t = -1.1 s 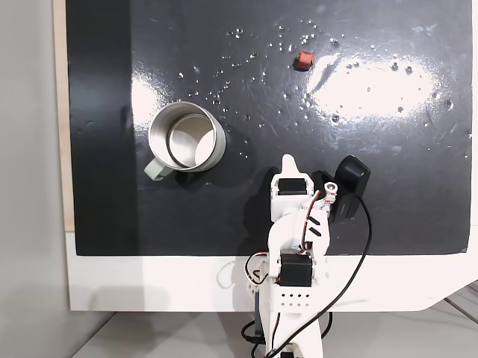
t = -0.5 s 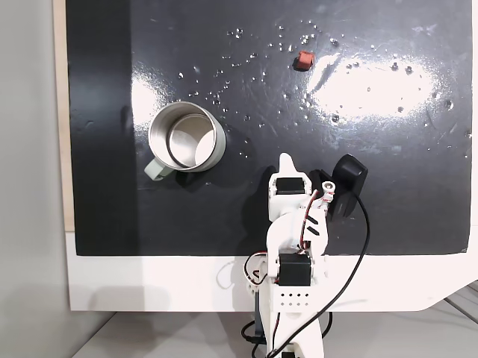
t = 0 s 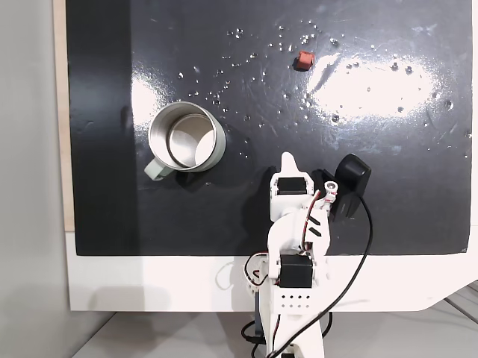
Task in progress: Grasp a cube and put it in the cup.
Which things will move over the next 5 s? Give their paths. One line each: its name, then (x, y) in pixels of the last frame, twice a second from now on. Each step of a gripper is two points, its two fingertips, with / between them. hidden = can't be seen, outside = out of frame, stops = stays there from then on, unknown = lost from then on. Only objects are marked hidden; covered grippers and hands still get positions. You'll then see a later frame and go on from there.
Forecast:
gripper: (291, 157)/(291, 157) (294, 129)/(294, 129) (297, 82)/(297, 82) (298, 83)/(298, 83) (299, 71)/(299, 71) (311, 57)/(311, 57) (311, 64)/(323, 31) (309, 65)/(322, 31) (307, 68)/(319, 36) (302, 69)/(311, 41) (302, 69)/(304, 63)

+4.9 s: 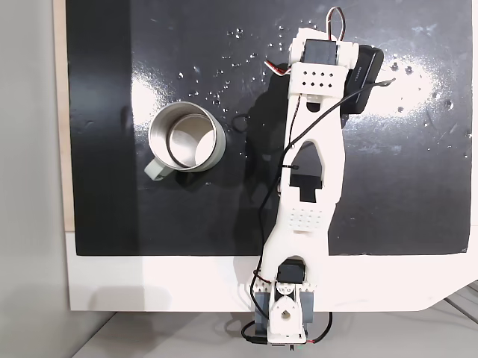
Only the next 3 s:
gripper: (302, 69)/(304, 63) (299, 68)/(301, 62) (297, 50)/(299, 42) (293, 59)/(295, 51) (220, 100)/(218, 93) (198, 132)/(194, 127) (193, 138)/(177, 119)

